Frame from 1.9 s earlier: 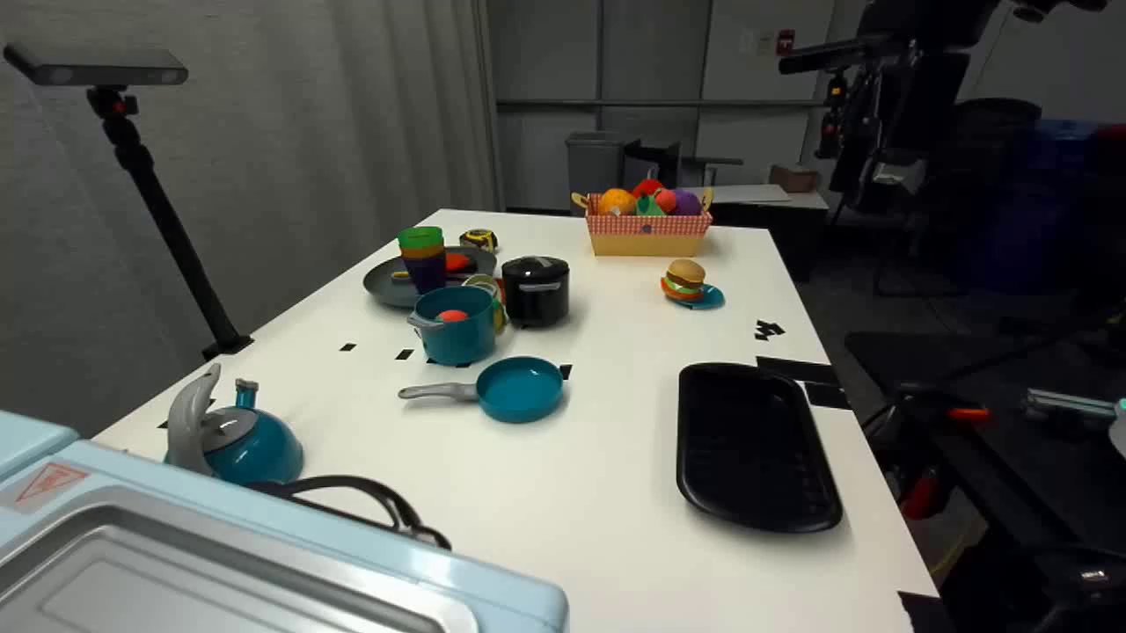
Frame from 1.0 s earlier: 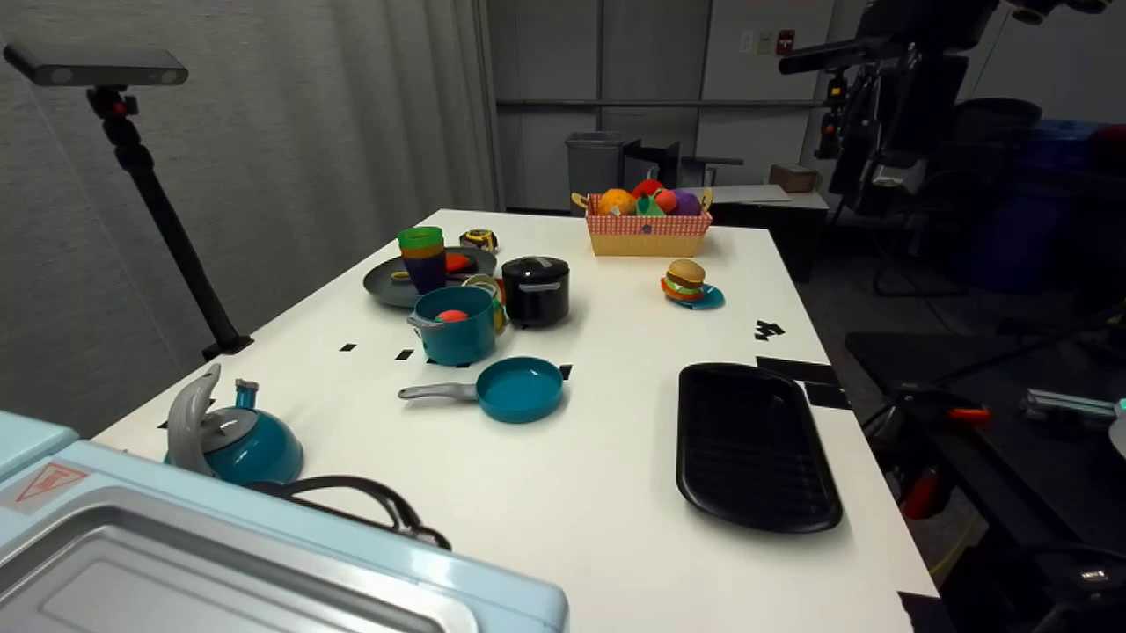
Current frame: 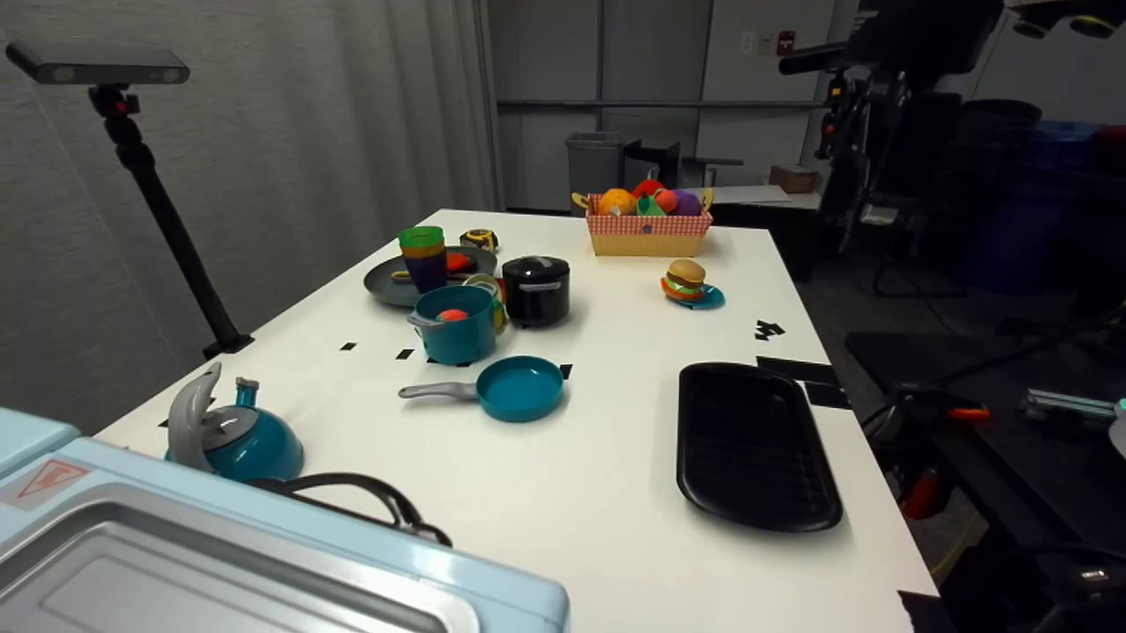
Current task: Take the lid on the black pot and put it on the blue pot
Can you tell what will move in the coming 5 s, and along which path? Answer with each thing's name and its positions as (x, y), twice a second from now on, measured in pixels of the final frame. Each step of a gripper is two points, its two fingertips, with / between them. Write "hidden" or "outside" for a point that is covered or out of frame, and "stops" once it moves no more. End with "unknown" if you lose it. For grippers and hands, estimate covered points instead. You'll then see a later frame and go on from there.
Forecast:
gripper: (832, 212)/(857, 248) (757, 292)/(763, 364) (751, 293)/(755, 364) (731, 270)/(714, 327) (690, 211)/(648, 246) (687, 209)/(643, 243) (675, 219)/(630, 250) (641, 215)/(593, 240) (642, 219)/(593, 244) (641, 213)/(594, 235) (613, 202)/(579, 220)

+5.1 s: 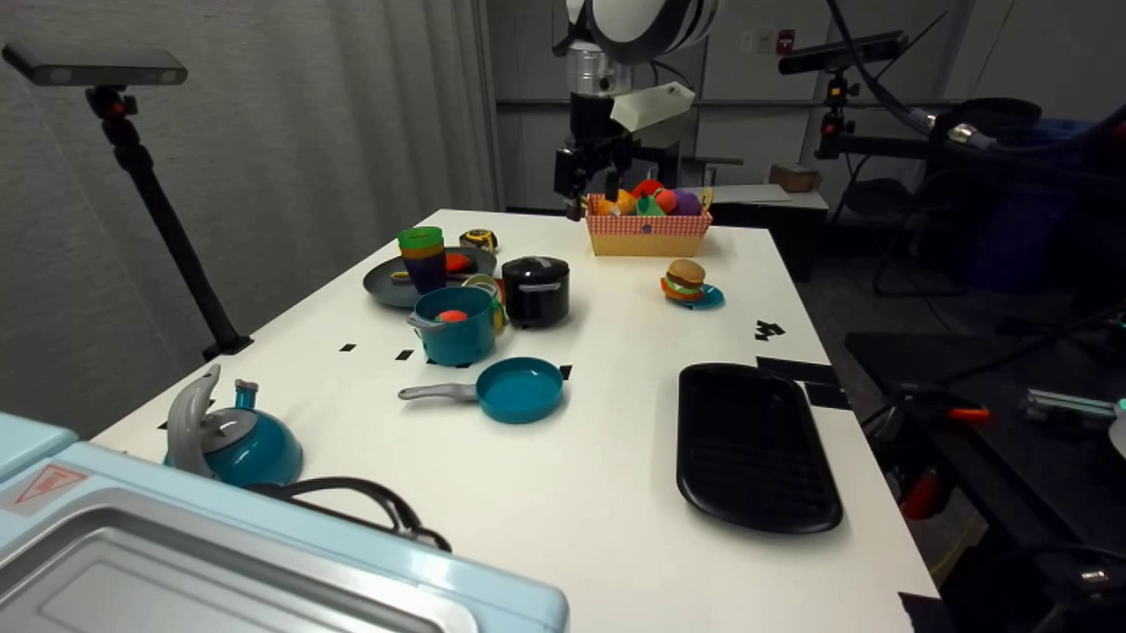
glass pot lid with black knob: (535, 267) (535, 267) (535, 267) (535, 267) (535, 267) (535, 267) (535, 267) (534, 267) (524, 262) (502, 245) (478, 243)
gripper: (611, 201)/(577, 219) (608, 202)/(573, 220) (577, 228)/(542, 244) (561, 231)/(526, 247) (558, 235)/(525, 250) (555, 249)/(522, 265) (544, 257)/(520, 268) (534, 259)/(529, 261) (527, 258)/(522, 260) (504, 233)/(499, 235) (477, 233)/(471, 235)

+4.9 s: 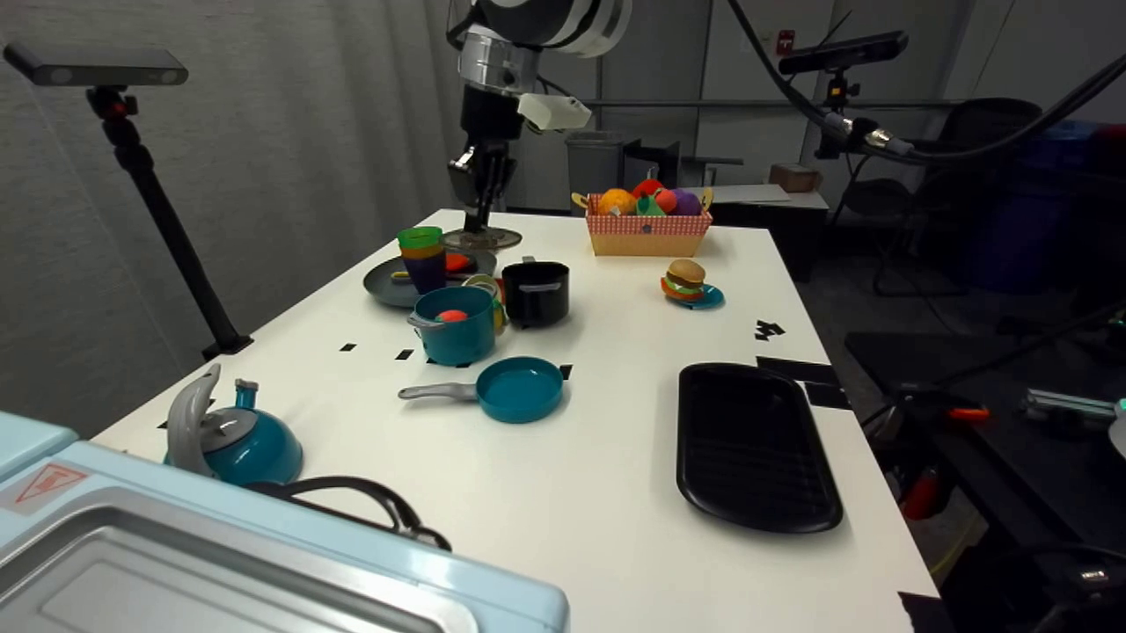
glass pot lid with black knob: (482, 237) (451, 281) (440, 295) (450, 295) (466, 290) (455, 297) (449, 303) (446, 307) stops
gripper: (481, 228)/(476, 231) (453, 271)/(448, 275) (440, 281)/(435, 285) (446, 280)/(441, 285) (468, 280)/(463, 284) (455, 284)/(450, 288) (446, 292)/(441, 296) (449, 289)/(438, 299) (459, 279)/(430, 304) (456, 270)/(424, 297) (448, 229)/(413, 252)

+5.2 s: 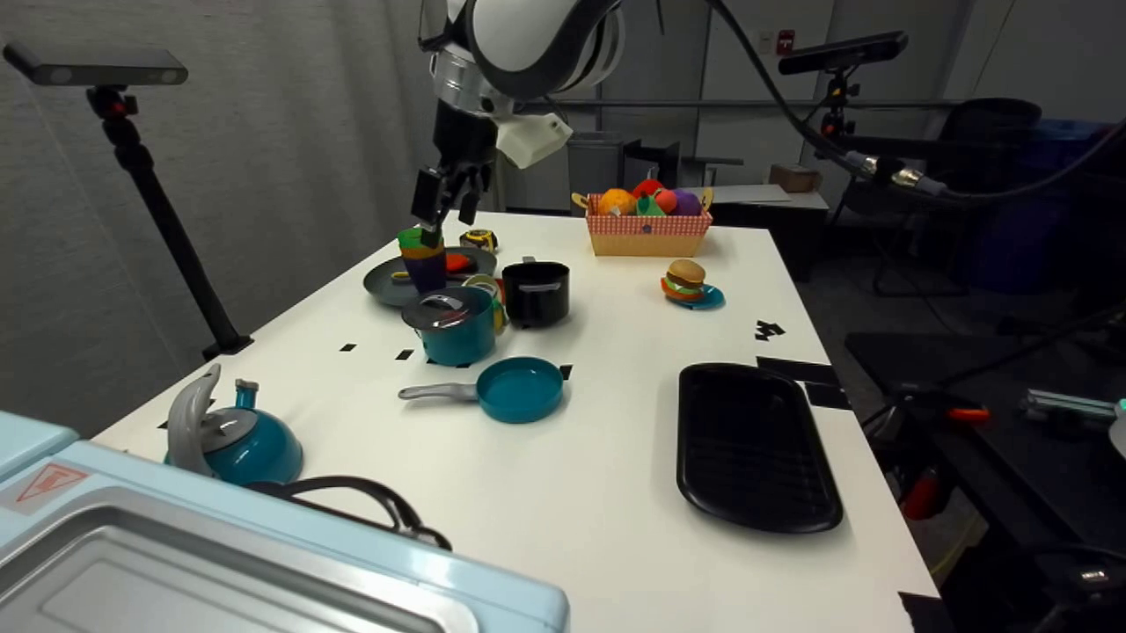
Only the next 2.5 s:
gripper: (466, 222)/(432, 245) (532, 222)/(506, 243) (612, 239)/(598, 262) (645, 213)/(635, 231) stops

